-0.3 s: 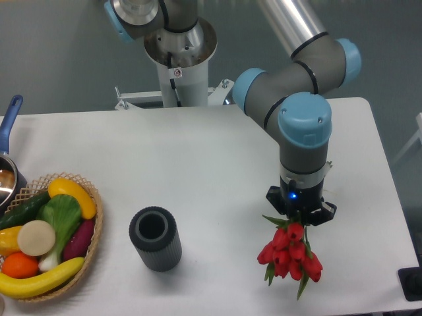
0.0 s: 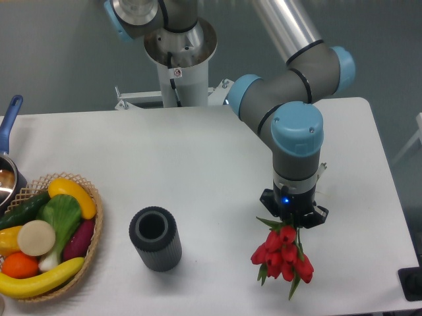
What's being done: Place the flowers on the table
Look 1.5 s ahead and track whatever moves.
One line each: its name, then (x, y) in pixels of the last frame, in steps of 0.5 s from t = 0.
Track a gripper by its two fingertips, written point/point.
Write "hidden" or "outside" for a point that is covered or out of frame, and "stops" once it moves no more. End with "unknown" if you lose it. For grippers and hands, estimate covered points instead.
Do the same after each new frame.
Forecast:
red tulip bouquet: (289, 240) (286, 242) (276, 249) (264, 260)
black robot gripper: (287, 227)/(297, 231) (283, 230)/(293, 234) (274, 238)/(285, 243) (262, 239)/(288, 251)

